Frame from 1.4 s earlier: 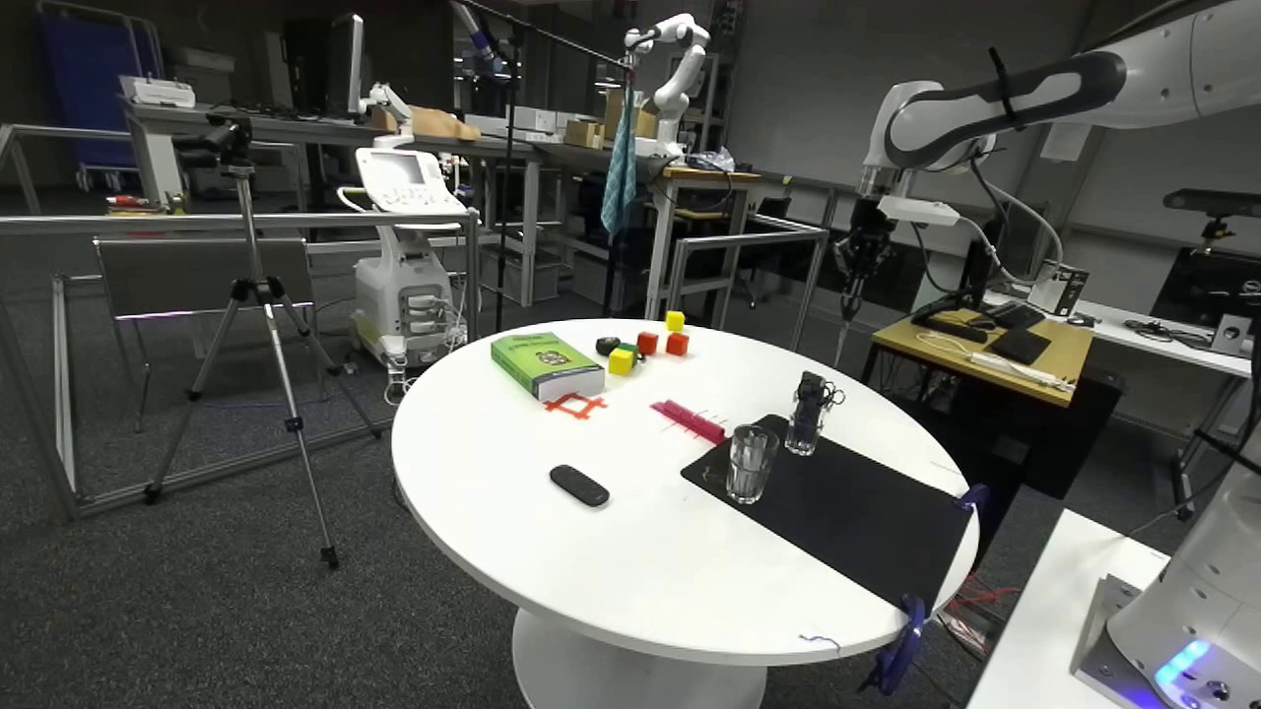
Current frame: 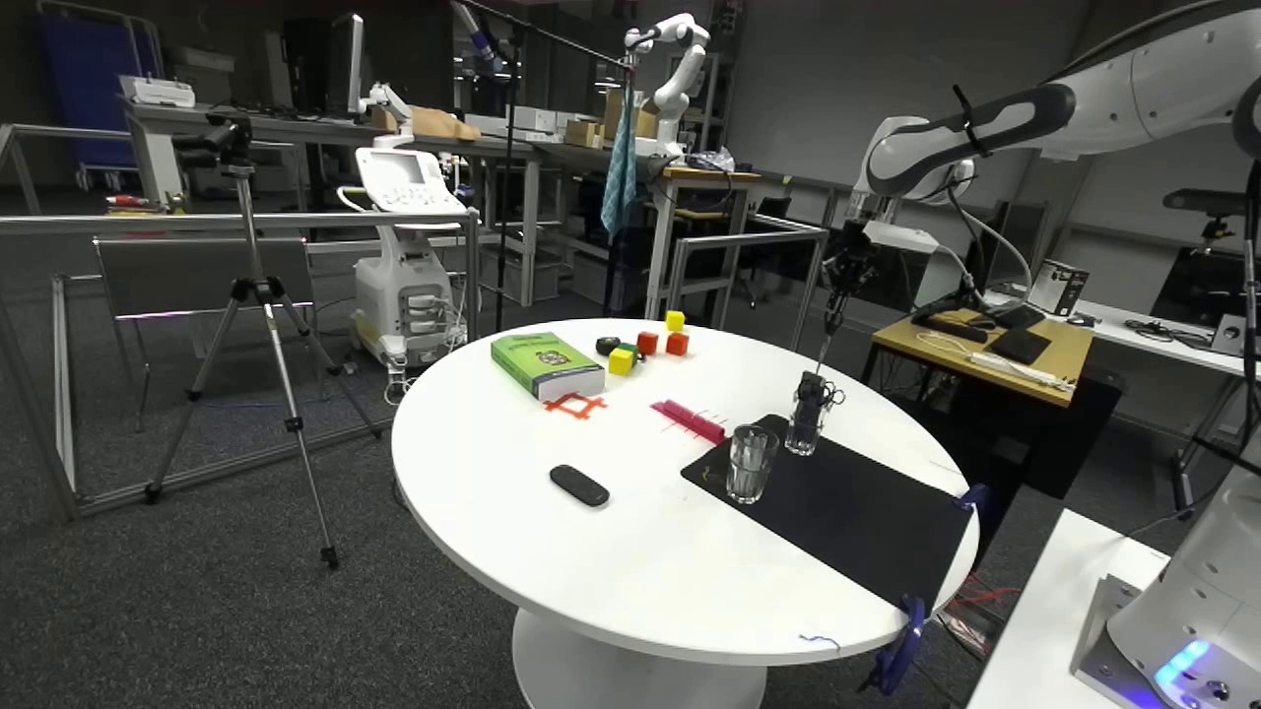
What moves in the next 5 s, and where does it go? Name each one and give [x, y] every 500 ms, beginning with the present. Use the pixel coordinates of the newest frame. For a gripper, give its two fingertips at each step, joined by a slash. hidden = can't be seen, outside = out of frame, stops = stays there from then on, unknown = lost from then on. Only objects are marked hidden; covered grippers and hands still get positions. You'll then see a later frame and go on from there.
thin metal tool with dark handle: [826, 345] [821, 357] [817, 368] [814, 379] [811, 388] [809, 397] [807, 406] stops
gripper: [835, 313]/[833, 313] [831, 322]/[829, 321] [823, 335]/[821, 335] [820, 351]/[817, 351] [820, 365]/[817, 365] [822, 376]/[819, 376] [829, 374]/[809, 374] [830, 356]/[797, 355] [824, 329]/[791, 326] [818, 305]/[785, 300] [812, 293]/[779, 288]

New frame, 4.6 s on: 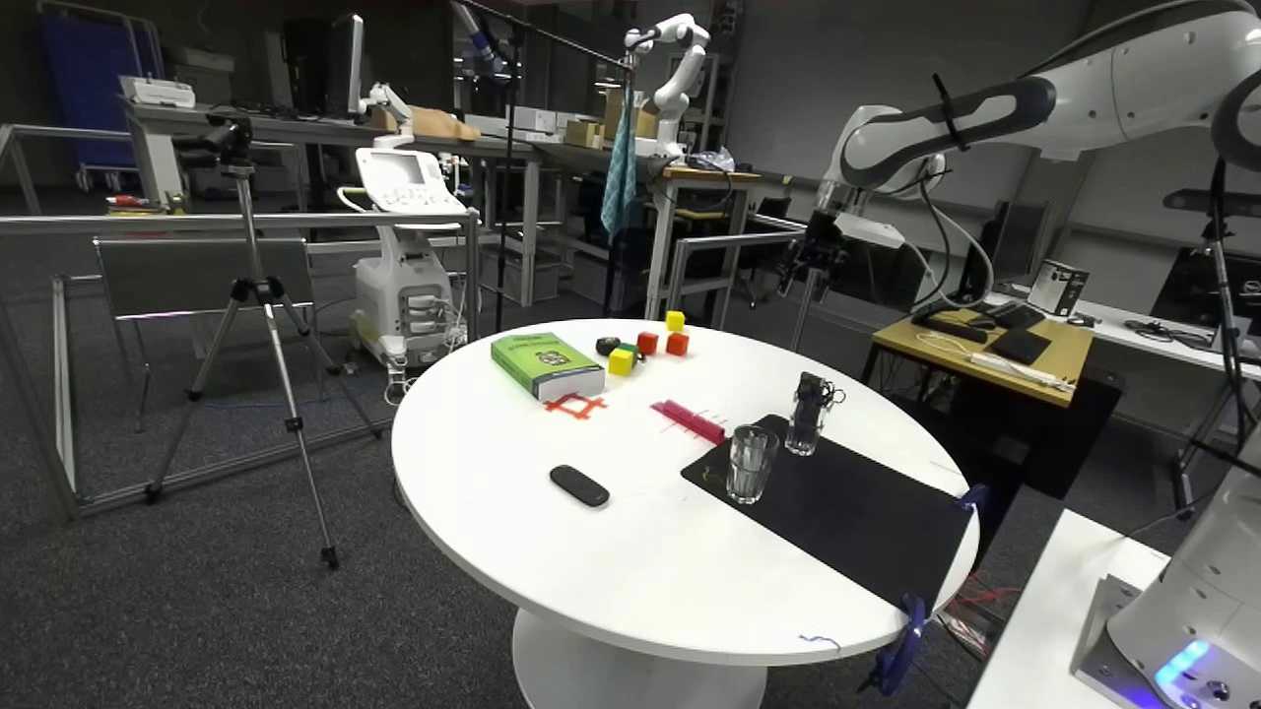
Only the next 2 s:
gripper: [816, 302]/[783, 297] [811, 291]/[779, 286] [825, 288]/[791, 282] [852, 293]/[815, 289] [869, 299]/[832, 299]

